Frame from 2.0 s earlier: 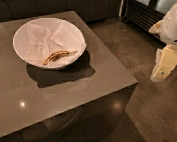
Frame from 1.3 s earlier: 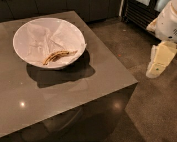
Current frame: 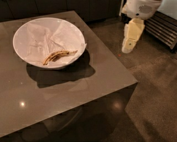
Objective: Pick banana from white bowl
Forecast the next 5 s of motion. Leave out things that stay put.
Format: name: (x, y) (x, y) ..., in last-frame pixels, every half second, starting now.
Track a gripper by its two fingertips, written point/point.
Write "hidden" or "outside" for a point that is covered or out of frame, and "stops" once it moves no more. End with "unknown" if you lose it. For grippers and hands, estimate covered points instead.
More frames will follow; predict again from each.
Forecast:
robot gripper: (126, 52)/(124, 49) (115, 44)/(113, 41) (107, 42)/(105, 39) (101, 42)/(99, 39) (94, 42)/(93, 39) (95, 42)/(93, 39) (87, 41)/(85, 38) (79, 40)/(77, 38) (76, 41)/(75, 38) (75, 42)/(74, 39) (75, 44)/(73, 40)

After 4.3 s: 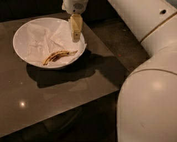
robot gripper: (76, 41)/(74, 39) (75, 43)/(74, 40) (75, 45)/(73, 41) (75, 46)/(73, 42) (74, 47)/(72, 43) (74, 47)/(72, 43) (73, 49)/(71, 44) (71, 51)/(70, 46) (70, 53)/(69, 48) (68, 55)/(67, 49) (67, 57)/(66, 51)

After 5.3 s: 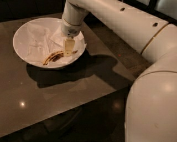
brown-spotted banana: (57, 55) (57, 55) (57, 55) (57, 55) (57, 55) (57, 56) (57, 56) (57, 53) (57, 50) (56, 50) (52, 46)
robot gripper: (67, 59)/(66, 52) (66, 59)/(65, 52) (64, 60)/(63, 52) (64, 61)/(63, 53) (64, 61)/(63, 54) (64, 59)/(63, 55) (63, 58)/(62, 55) (65, 54)/(63, 51) (64, 52)/(63, 48) (63, 51)/(62, 47) (61, 47)/(59, 44)

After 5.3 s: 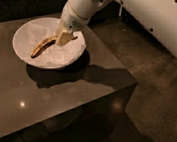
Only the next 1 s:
brown-spotted banana: (50, 43) (48, 45) (46, 47)
robot gripper: (59, 45)/(58, 41) (59, 47)/(58, 43) (58, 50)/(57, 45)

